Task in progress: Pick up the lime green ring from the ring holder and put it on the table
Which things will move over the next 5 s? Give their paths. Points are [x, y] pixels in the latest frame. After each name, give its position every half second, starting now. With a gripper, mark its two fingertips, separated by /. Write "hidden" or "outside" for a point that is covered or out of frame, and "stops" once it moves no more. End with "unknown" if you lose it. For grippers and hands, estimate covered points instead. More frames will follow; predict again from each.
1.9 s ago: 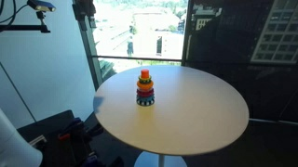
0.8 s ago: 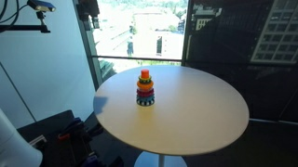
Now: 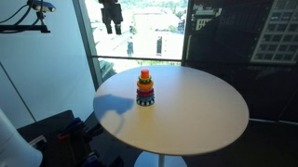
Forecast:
gripper: [118, 35]/[111, 35] [132, 45]/[125, 43] [137, 49]/[129, 46] [139, 61]/[133, 57] [139, 72]/[135, 68] [140, 79]/[136, 73] [142, 80]/[138, 74] [144, 80]/[140, 73] [145, 80]/[141, 74] [145, 81]/[141, 75] [145, 82]/[142, 77]

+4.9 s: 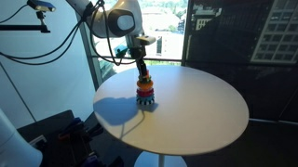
lime green ring: [145, 78] [146, 74] [146, 64] [138, 61] [133, 68] [129, 75] [128, 81] [128, 84] [129, 87] [128, 92] [127, 94]
gripper: [145, 82]/[142, 77] [145, 79]/[143, 74] [146, 69]/[144, 64] [138, 65]/[136, 60] [132, 70]/[129, 66] [128, 80]/[126, 75] [128, 86]/[126, 81] [128, 88]/[125, 83] [130, 91]/[127, 85] [128, 96]/[125, 91] [127, 98]/[124, 93]

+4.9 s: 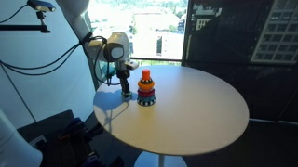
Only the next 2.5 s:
gripper: [127, 97]/[124, 92] [127, 97]/[124, 91] [127, 94]/[124, 88] [127, 83]/[124, 78] [126, 70]/[121, 67] [124, 54]/[118, 52]

